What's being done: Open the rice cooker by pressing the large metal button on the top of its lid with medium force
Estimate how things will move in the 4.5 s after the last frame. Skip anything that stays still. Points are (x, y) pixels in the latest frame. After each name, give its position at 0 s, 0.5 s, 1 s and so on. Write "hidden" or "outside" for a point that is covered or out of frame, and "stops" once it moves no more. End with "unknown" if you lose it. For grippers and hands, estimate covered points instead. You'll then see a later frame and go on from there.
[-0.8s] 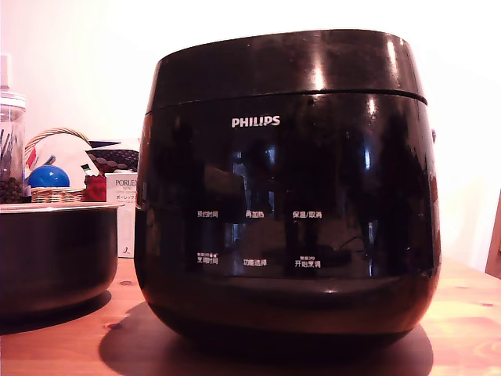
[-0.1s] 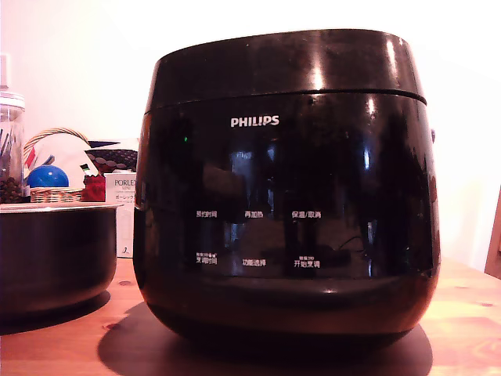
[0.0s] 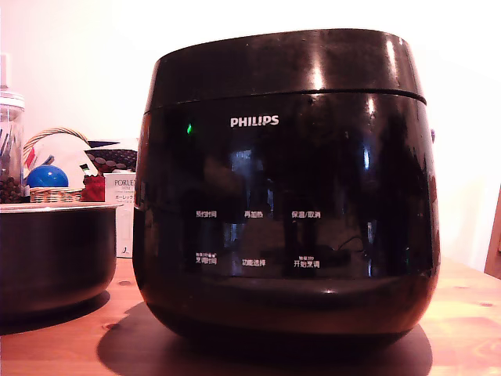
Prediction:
black rice cooker lid: (286, 67) (286, 67) (286, 67) (286, 67) (286, 67) (286, 68) (286, 68) (285, 60) (287, 45) (290, 41)

